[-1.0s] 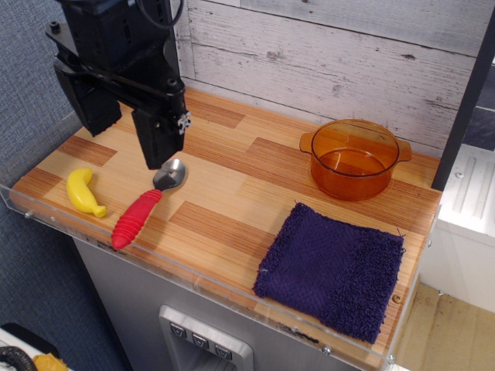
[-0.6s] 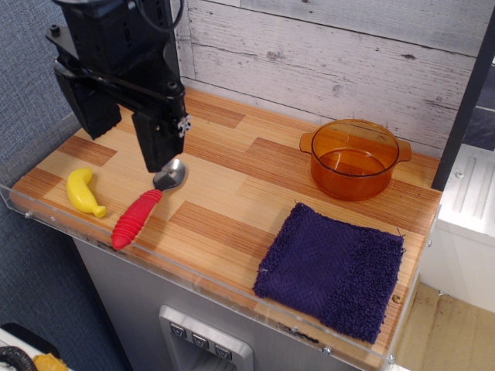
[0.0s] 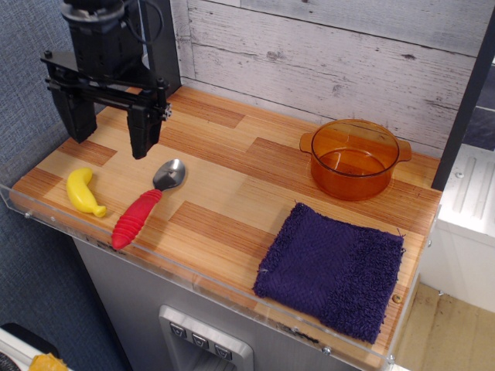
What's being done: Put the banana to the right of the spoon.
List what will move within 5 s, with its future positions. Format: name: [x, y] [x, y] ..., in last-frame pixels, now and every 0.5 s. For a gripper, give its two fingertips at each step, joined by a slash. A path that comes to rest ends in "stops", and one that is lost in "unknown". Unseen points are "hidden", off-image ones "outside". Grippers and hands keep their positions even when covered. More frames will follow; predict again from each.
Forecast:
yellow toy banana: [82, 193] [82, 193] [82, 193] [82, 194] [81, 196] [80, 182] [99, 148] [146, 132] [193, 159] [202, 197] [202, 219]
black robot gripper: [84, 139]/[142, 156] [65, 157]/[123, 167] [55, 173]/[112, 179] [55, 185]/[106, 190] [64, 188]/[93, 189] [62, 175]/[90, 177] [80, 138]/[110, 141] [126, 122]/[157, 126] [176, 148]/[207, 153] [188, 183]/[216, 191] [188, 206]/[215, 214]

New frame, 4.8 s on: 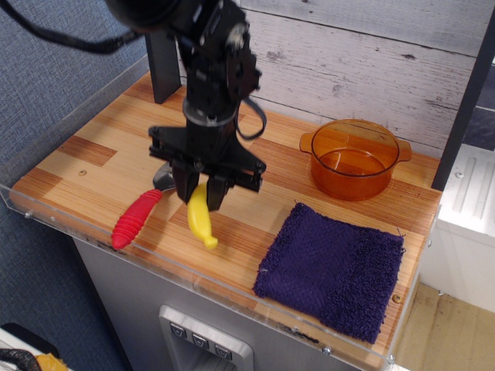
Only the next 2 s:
yellow toy banana: [200, 216] [205, 224] [208, 226] stops
black robot gripper: [186, 202]/[213, 210] [192, 211]/[218, 220] [182, 212]/[225, 225] [163, 178]/[217, 194] [140, 123]/[194, 139]

